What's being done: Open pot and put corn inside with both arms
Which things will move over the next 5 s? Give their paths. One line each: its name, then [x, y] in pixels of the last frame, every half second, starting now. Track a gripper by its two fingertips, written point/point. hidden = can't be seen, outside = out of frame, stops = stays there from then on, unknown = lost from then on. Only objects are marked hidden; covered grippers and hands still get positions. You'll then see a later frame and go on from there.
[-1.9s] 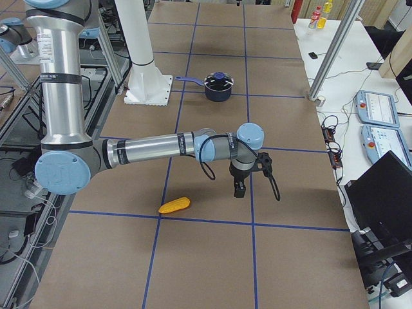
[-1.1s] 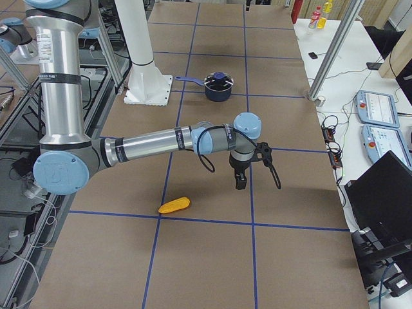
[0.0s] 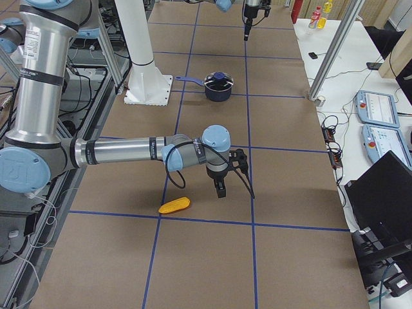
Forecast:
yellow corn cob: [174, 205] [174, 205] [174, 205] [174, 205] [174, 205] [174, 205] [174, 205] [174, 205] [175, 205] [176, 204] [183, 196]
robot's left gripper: [247, 35]/[245, 41] [241, 49]/[239, 56] [238, 54]/[235, 60] [236, 56]/[233, 63] [235, 56]/[233, 64] [234, 57]/[231, 65] [231, 61]/[228, 68] stops
robot's right gripper: [215, 174]/[220, 194] [198, 182]/[203, 201] [188, 184]/[193, 203] [182, 188]/[188, 206] [178, 190]/[185, 207] [175, 194]/[184, 211] [174, 193]/[183, 209] [171, 194]/[180, 210] [171, 199]/[177, 210] [173, 201]/[178, 208] [178, 194]/[183, 201]

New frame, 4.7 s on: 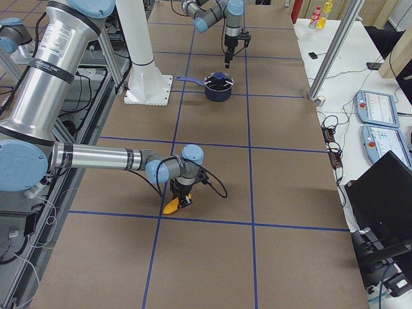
yellow corn cob: [176, 204] [186, 193] [196, 181] [203, 172] [204, 171] [205, 170] [205, 170] [206, 170] [206, 169] stops
robot's left gripper: [230, 61]/[227, 68] [229, 61]/[226, 68] [223, 64]/[220, 72] [220, 68]/[216, 76] [218, 71]/[214, 79] [218, 72]/[214, 80] [218, 74]/[215, 82] [219, 74]/[216, 81] [221, 72]/[218, 80] stops
robot's right gripper: [174, 200]/[179, 207] [181, 191]/[185, 198] [190, 179]/[195, 186] [203, 168]/[208, 174] [204, 166]/[209, 173] stops

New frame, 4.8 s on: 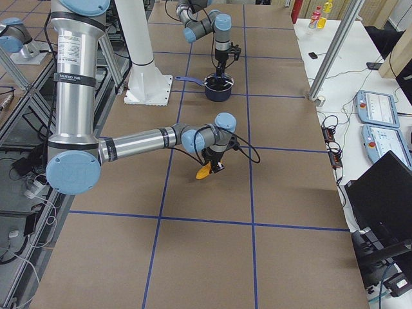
yellow corn cob: [207, 169] [209, 165] [212, 161] [214, 156] [219, 130] [224, 103] [222, 92] [220, 80] [219, 82] [219, 87] [219, 87]
glass lid with blue knob: [219, 80] [220, 78] [222, 76] [223, 75] hidden hidden hidden [243, 48] [242, 45] [239, 43] [236, 44]
robot's left gripper: [222, 74]/[219, 81] [222, 75]/[219, 80] [222, 73]/[220, 78] [226, 69]/[224, 74] [231, 64]/[229, 69] [237, 56]/[234, 60] [242, 48]/[239, 52] [244, 42]/[241, 46] [244, 38]/[241, 42] [242, 34]/[239, 37] [238, 33]/[235, 37]
robot's right gripper: [206, 166]/[211, 172] [206, 166]/[211, 172] [206, 165]/[211, 171] [213, 153]/[218, 160] [223, 125]/[228, 132] [222, 100]/[226, 106] [217, 80]/[220, 86] [216, 74]/[218, 79] [217, 71]/[220, 78] [216, 67]/[221, 79] [221, 67]/[226, 79]

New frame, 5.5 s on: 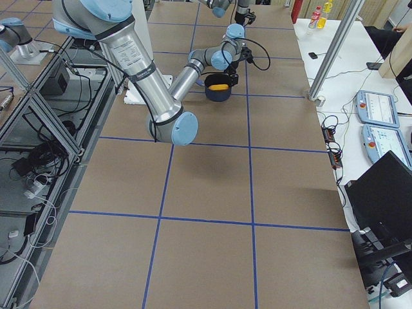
robot's left gripper: [236, 35]/[233, 39] [235, 37]/[232, 40] [234, 37]/[231, 40] [234, 38]/[231, 41] [234, 38]/[231, 41] [235, 37]/[231, 41] [238, 34]/[233, 39] [249, 17]/[245, 22] [250, 1]/[246, 6] outside outside
robot's right gripper: [225, 73]/[232, 85] [226, 76]/[232, 88] [226, 77]/[233, 89] [227, 78]/[233, 90] [227, 78]/[234, 90] [228, 78]/[234, 90] [233, 78]/[239, 91] [241, 89]/[248, 101] [248, 106]/[253, 120] [241, 147]/[244, 164] [227, 176]/[228, 197]

